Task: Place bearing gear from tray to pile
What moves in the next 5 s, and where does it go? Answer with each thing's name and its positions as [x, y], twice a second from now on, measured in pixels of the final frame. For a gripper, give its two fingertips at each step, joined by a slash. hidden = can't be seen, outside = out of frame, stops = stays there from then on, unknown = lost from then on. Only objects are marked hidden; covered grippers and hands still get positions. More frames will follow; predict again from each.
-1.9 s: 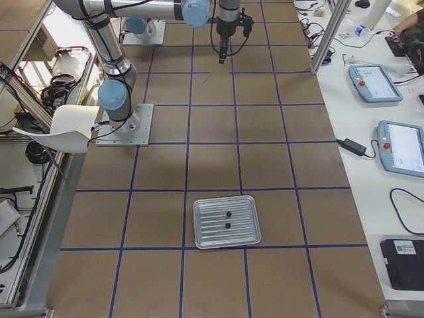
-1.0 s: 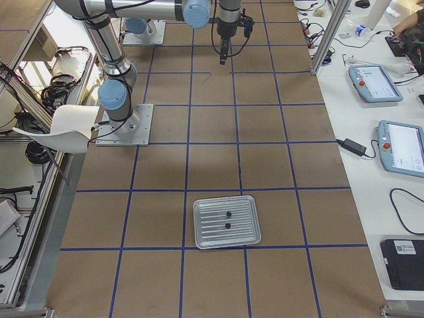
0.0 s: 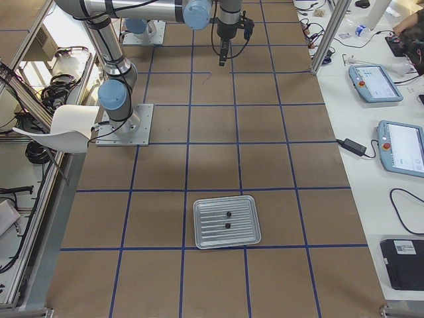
robot's right gripper: [223, 51]/[221, 65] [225, 59]/[223, 73] [224, 78]/[224, 95] [229, 93]/[230, 110] [235, 117]/[237, 135] [230, 148]/[236, 167] [229, 163]/[237, 181] [225, 180]/[236, 198] [223, 196]/[235, 213] [226, 202]/[240, 216] [229, 208]/[243, 220]

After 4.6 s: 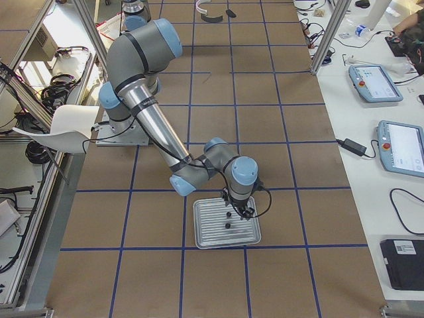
small black bearing gear: [229, 214] [229, 214] [229, 214] [229, 214] [229, 214] [229, 212] [239, 179] [249, 147] [252, 119] [242, 97] [233, 75]
robot's right gripper: [228, 205]/[242, 218] [228, 207]/[241, 219] [227, 208]/[239, 218] [228, 210]/[237, 217] [228, 210]/[235, 216] [229, 212]/[233, 215] [240, 184]/[243, 187] [253, 140]/[256, 143] [256, 105]/[258, 109] [248, 79]/[249, 82] [235, 67]/[236, 70]

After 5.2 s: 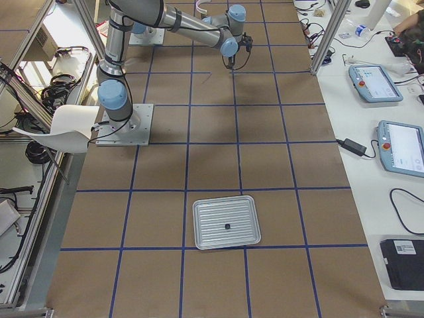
small black bearing gear: [227, 226] [227, 226] [227, 226] [227, 226] [227, 226] [227, 226] [227, 226] [227, 226] [227, 226] [227, 226] [231, 218]
robot's left gripper: outside outside [222, 2]/[226, 10] [221, 31]/[224, 39] [220, 51]/[223, 60] [219, 58]/[222, 67] [220, 62]/[222, 69] [223, 63]/[224, 65] [226, 46]/[227, 48] [224, 22]/[224, 24] [218, 6]/[217, 8]
robot's right gripper: [230, 65]/[230, 68] [221, 61]/[221, 66] [230, 59]/[231, 70] [241, 75]/[245, 88] [241, 111]/[249, 126] [230, 155]/[241, 172] [233, 199]/[246, 217] [233, 208]/[247, 226] [228, 215]/[239, 231] [225, 220]/[233, 231] [225, 224]/[229, 230]

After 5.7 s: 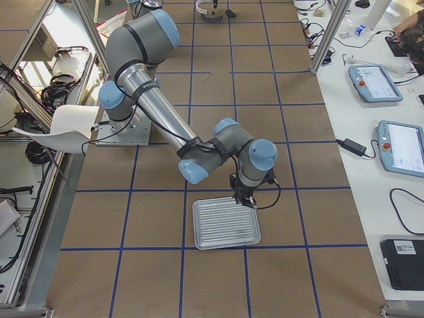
small black bearing gear: [237, 201] [240, 160] [243, 119] [246, 77] [238, 73] [229, 68] [223, 64] stops
robot's left gripper: [216, 6]/[216, 8] [220, 0]/[218, 6] outside/[222, 1] outside outside outside outside outside/[220, 1] [223, 26]/[223, 35] [221, 49]/[222, 59] [221, 57]/[222, 66]
robot's right gripper: [235, 199]/[238, 204] [250, 144]/[252, 149] [253, 96]/[254, 100] [246, 75]/[246, 78] [234, 65]/[234, 68] [223, 59]/[223, 62] [228, 55]/[227, 65] [240, 65]/[240, 77] [234, 62]/[234, 75] [230, 57]/[229, 70] [227, 56]/[228, 68]

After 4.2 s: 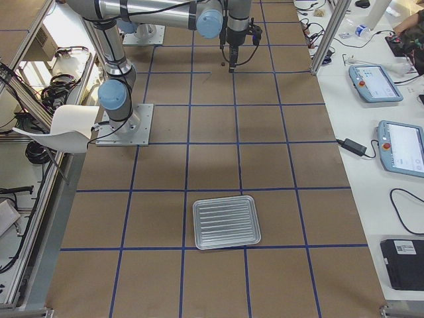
robot's left gripper: [222, 40]/[222, 49] [221, 54]/[222, 63] [222, 59]/[222, 68] [223, 62]/[224, 66] [225, 57]/[226, 59] [223, 33]/[223, 36] [216, 9]/[216, 11] [213, 1]/[213, 3] [212, 3]/[212, 5] [212, 3]/[212, 7] outside/[215, 2]

